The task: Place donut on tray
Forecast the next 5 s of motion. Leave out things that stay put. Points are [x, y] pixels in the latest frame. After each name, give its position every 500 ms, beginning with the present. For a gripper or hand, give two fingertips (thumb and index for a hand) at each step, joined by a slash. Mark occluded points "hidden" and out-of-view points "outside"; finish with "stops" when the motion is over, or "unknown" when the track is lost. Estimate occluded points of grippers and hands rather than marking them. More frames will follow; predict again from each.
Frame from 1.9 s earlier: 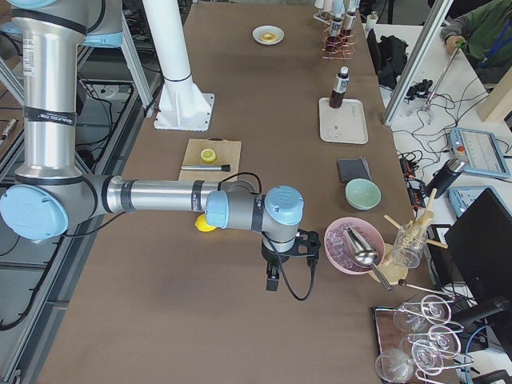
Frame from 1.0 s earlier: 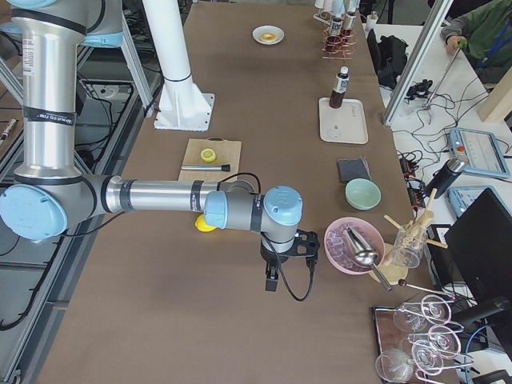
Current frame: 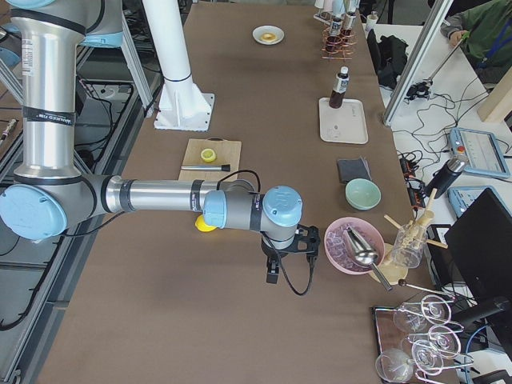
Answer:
reacher stick with green handle: [444, 64] [442, 63] [440, 62] [439, 62] [438, 62] [438, 62] [439, 61] [441, 60] [444, 59] [443, 55] [438, 51]
person's hand: [465, 34]/[460, 41] [461, 33]/[456, 39] [457, 31]/[451, 38] [453, 30]/[448, 37] [452, 30]/[447, 36] [453, 31]/[448, 37] [455, 31]/[449, 38] [455, 32]/[450, 38] [456, 32]/[451, 39] [454, 32]/[448, 39] [451, 30]/[445, 37]
robot's left gripper: outside outside outside outside [285, 8]/[281, 12] [279, 12]/[275, 16] [275, 13]/[271, 16] [274, 20]/[271, 23] [275, 23]/[273, 26] [274, 27]/[272, 29] [273, 31]/[272, 31]
robot's right gripper: [274, 248]/[271, 277] [280, 233]/[279, 262] [284, 208]/[286, 236] [278, 217]/[282, 245] [283, 218]/[283, 244] [277, 218]/[277, 243] stops

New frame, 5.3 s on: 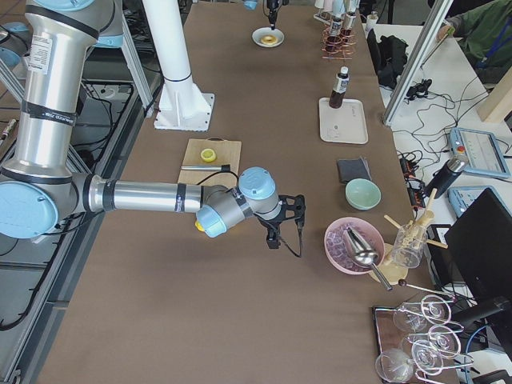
white plate: [268, 37] [277, 34] [283, 39] [285, 52] [285, 77] [282, 90] [279, 102] stops
glazed donut: [269, 39] [278, 36] [285, 41] [288, 55] [289, 80] [287, 94] [284, 106] stops
reacher stick with green handle: [434, 50] [433, 50] [433, 50] [433, 50] [433, 50] [433, 50] [434, 50] [434, 50] [437, 50] [444, 53] [451, 54]
person's hand: [450, 29]/[443, 36] [450, 29]/[443, 36] [450, 29]/[443, 36] [450, 29]/[443, 36] [450, 29]/[443, 36] [450, 29]/[444, 36] [450, 29]/[444, 36] [451, 29]/[445, 36] [452, 29]/[445, 36] [456, 28]/[450, 35] [462, 27]/[456, 34]
robot's left gripper: [273, 31]/[273, 31] [279, 26]/[279, 26] [285, 35]/[285, 35] [287, 50]/[287, 50] [285, 66]/[285, 66] [280, 81]/[280, 81] [274, 88]/[274, 88] stops
robot's right gripper: [279, 218]/[278, 243] [276, 220]/[274, 245] [277, 212]/[273, 236] [279, 184]/[273, 206] [277, 152]/[270, 172] [278, 130]/[269, 148] [272, 111]/[263, 125] [267, 105]/[260, 113] [266, 104]/[259, 112] [264, 105]/[255, 114] [262, 112]/[254, 119]

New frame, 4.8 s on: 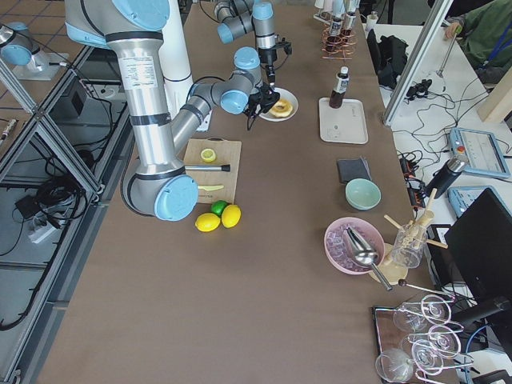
white plate: [277, 104] [277, 104] [282, 106] [290, 108] [299, 110] [315, 116] [330, 119] [344, 122] stops
glazed donut: [281, 108] [281, 108] [286, 110] [295, 112] [304, 114] [321, 120] [335, 123] [350, 126] stops
reacher stick with green handle: [448, 54] [455, 54] [457, 56] [456, 59] stops
person's hand: [458, 27]/[453, 34] [466, 27]/[460, 34] [470, 28]/[465, 35] [473, 30]/[467, 37] [476, 33]/[470, 39] [481, 31]/[475, 38] [485, 29]/[478, 36] [488, 27]/[481, 35] [488, 27]/[481, 34] [487, 27]/[480, 34] [483, 28]/[476, 36]
robot's left gripper: [272, 91]/[272, 91] [272, 90]/[272, 90] [272, 90]/[272, 90] [271, 86]/[271, 87] [279, 62]/[277, 67] [285, 48]/[281, 55] [287, 41]/[283, 47] [291, 38]/[288, 44] [293, 36]/[290, 42] [293, 36]/[290, 42] [295, 30]/[292, 35]
robot's right gripper: [262, 110]/[254, 118] [262, 113]/[255, 121] [259, 115]/[258, 117] [261, 115]/[261, 115] [272, 119]/[272, 119] [296, 129]/[296, 129] [318, 135]/[318, 135] [327, 129]/[326, 129] [327, 124]/[327, 124] [327, 121]/[322, 125] [341, 120]/[327, 133]

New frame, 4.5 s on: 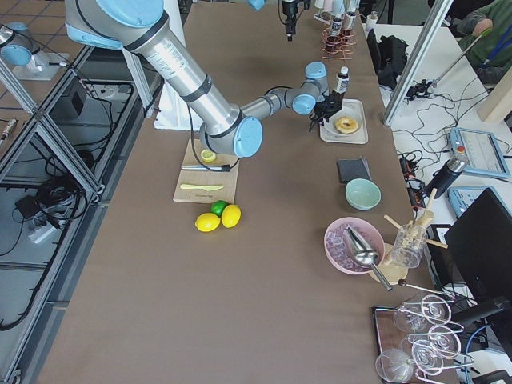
person's hand: [487, 27]/[480, 34] [483, 28]/[476, 36] [480, 30]/[473, 37] [476, 30]/[470, 38] [474, 30]/[468, 37] [472, 29]/[467, 37] [468, 29]/[462, 38] stops
robot's left gripper: [293, 36]/[290, 42] [295, 30]/[292, 35] [307, 12]/[303, 17] outside outside outside outside stops
robot's right gripper: [327, 121]/[322, 125] [341, 120]/[327, 133] [339, 173]/[330, 190] [315, 247]/[311, 271] [290, 273]/[287, 303] [285, 277]/[281, 307] [282, 280]/[277, 311] [282, 281]/[277, 312] [282, 282]/[277, 313] [278, 283]/[273, 314] [274, 286]/[268, 317]

